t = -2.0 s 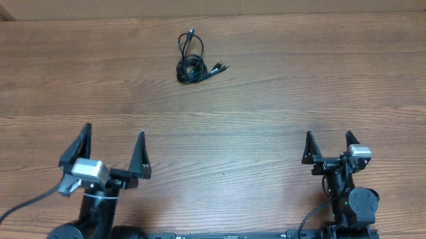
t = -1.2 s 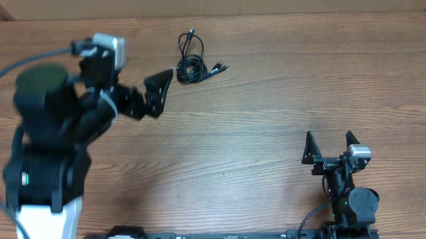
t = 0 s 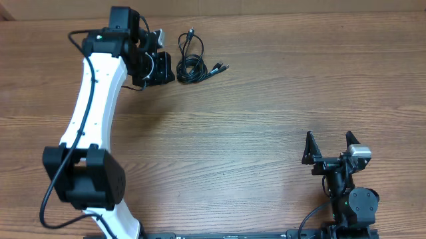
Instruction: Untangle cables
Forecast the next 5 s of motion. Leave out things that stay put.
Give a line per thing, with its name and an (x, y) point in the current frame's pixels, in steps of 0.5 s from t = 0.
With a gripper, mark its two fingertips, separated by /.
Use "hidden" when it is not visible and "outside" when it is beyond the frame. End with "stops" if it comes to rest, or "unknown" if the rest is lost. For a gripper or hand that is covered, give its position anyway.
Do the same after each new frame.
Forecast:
robot's left gripper: (173, 80)/(173, 80) (174, 85)/(174, 85) (174, 85)/(174, 85) (173, 92)/(173, 92) (168, 95)/(168, 95) (161, 98)/(175, 94) (153, 100)/(179, 94) (156, 98)/(181, 92) (155, 98)/(182, 91) (155, 99)/(182, 92) (165, 91)/(174, 88)
robot's right gripper: (312, 134)/(347, 133) (312, 134)/(347, 133) (312, 134)/(347, 133) (312, 134)/(347, 133) (312, 134)/(347, 133) (312, 134)/(347, 133) (308, 133)/(344, 128) (301, 139)/(336, 125) (303, 108)/(336, 101) (282, 83)/(308, 86) (255, 76)/(275, 85)

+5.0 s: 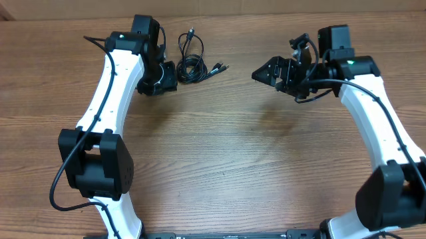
tangled black cable bundle: (194, 64) (194, 64) (199, 64) (203, 74) (211, 102) (210, 102) (209, 102) (209, 102) (209, 103) (211, 106) (213, 109)
robot's left gripper: (165, 91)/(174, 88) (173, 76)/(182, 73) (183, 77)/(196, 72) (188, 92)/(188, 92) (192, 110)/(192, 110) (173, 94)/(193, 90) (160, 107)/(178, 101) (168, 105)/(184, 100) (168, 105)/(186, 97) stops
robot's right gripper: (255, 76)/(275, 85) (253, 87)/(256, 88) (227, 85)/(255, 93) (229, 89)/(252, 96) (238, 95)/(244, 97) (222, 98)/(236, 100) (194, 113)/(207, 110) (204, 114)/(207, 113) (192, 107)/(202, 102) (194, 115)/(204, 110) (202, 113)/(202, 113)

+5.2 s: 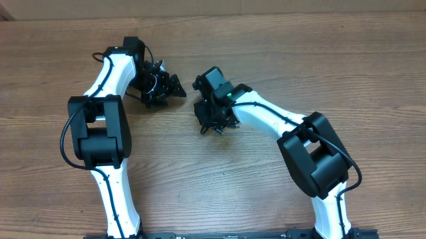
tangled black cable bundle: (214, 110) (218, 112) (212, 110) (205, 114) (198, 117) (198, 121) stops
robot's left gripper: (167, 105)/(185, 95) (175, 104)/(189, 96) (191, 96)/(198, 89) (193, 95)/(200, 87) (196, 91)/(197, 90) (196, 91)/(196, 91) (183, 101)/(185, 100) (174, 106)/(181, 101) stops
robot's right gripper: (201, 114)/(201, 114) (213, 96)/(213, 96) (210, 94)/(210, 94) (198, 97)/(198, 97) (195, 98)/(195, 98) (195, 101)/(205, 107) (186, 116)/(202, 117) (180, 123)/(196, 119) (168, 125)/(183, 119) (172, 126)/(184, 121) (173, 132)/(185, 127)

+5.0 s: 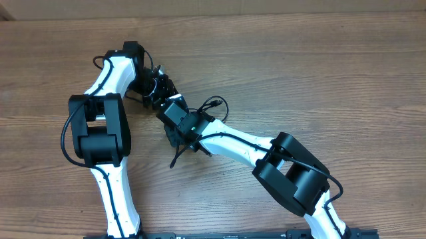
tangled black cable bundle: (198, 123) (200, 127) (206, 134) (209, 137) (211, 129) (212, 113) (206, 110) (195, 115) (204, 119) (227, 118) (229, 122)
robot's left gripper: (174, 106)/(182, 100) (174, 107)/(184, 99) (172, 107)/(188, 95) (173, 106)/(192, 94) (176, 104)/(192, 94) (189, 95)/(193, 91) (190, 95)/(195, 85) (195, 101)/(199, 88) (208, 99)/(208, 99) (205, 104)/(205, 104) (200, 107)/(200, 107)
robot's right gripper: (173, 132)/(185, 127) (181, 135)/(188, 132) (195, 136)/(195, 136) (194, 139)/(199, 138) (197, 131)/(197, 131) (207, 96)/(207, 96) (191, 110)/(191, 110) (185, 110)/(185, 110) (193, 107)/(193, 107) (213, 107)/(220, 107) (225, 96)/(236, 100)

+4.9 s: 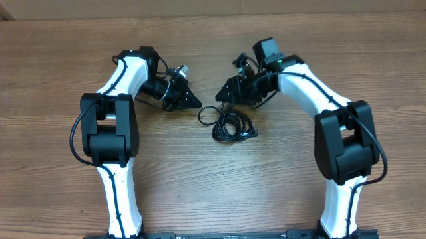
tangled black cable bundle: (229, 122) (229, 122) (229, 122) (229, 122) (229, 122) (229, 122) (229, 122) (229, 122) (228, 123) (214, 109) (200, 97)
robot's left gripper: (201, 105)/(201, 105) (198, 105)/(199, 105) (221, 118)/(230, 124) (219, 126)/(228, 134) (224, 121)/(237, 136) (228, 130)/(237, 141) (230, 132)/(235, 139) (231, 136)/(234, 139) (232, 139)/(232, 139) (225, 106)/(225, 106) (203, 94)/(203, 94)
robot's right gripper: (219, 99)/(229, 101) (259, 94)/(277, 104) (261, 107)/(276, 117) (261, 105)/(274, 117) (259, 101)/(274, 115) (258, 100)/(274, 114) (258, 100)/(274, 114) (259, 100)/(274, 114) (259, 100)/(274, 114) (260, 102)/(274, 114) (249, 115)/(252, 118)

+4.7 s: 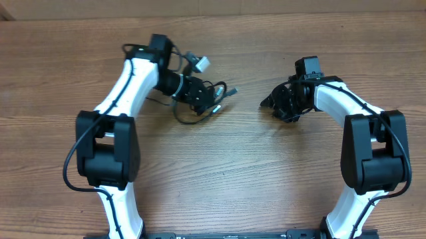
tangled black cable bundle: (205, 100) (199, 98) (204, 103) (203, 104) (199, 104) (198, 103) (195, 103) (198, 106) (192, 107) (185, 106) (189, 108)
robot's left gripper: (212, 99)/(212, 99) (204, 95)/(204, 95) (205, 91)/(205, 91) (205, 91)/(205, 91) (204, 90)/(204, 90) (203, 90)/(203, 90) (201, 89)/(201, 89) (196, 97)/(196, 97) (187, 102)/(187, 102) (176, 103)/(178, 102) (178, 104)/(186, 103)
robot's right gripper: (262, 107)/(271, 114) (238, 114)/(240, 115) (216, 112)/(216, 109) (207, 108)/(207, 104) (199, 106)/(200, 104) (197, 103)/(199, 96) (195, 98)/(195, 98) (219, 104)/(219, 104) (230, 118)/(230, 118) (253, 123)/(257, 126) (239, 114)/(252, 125)

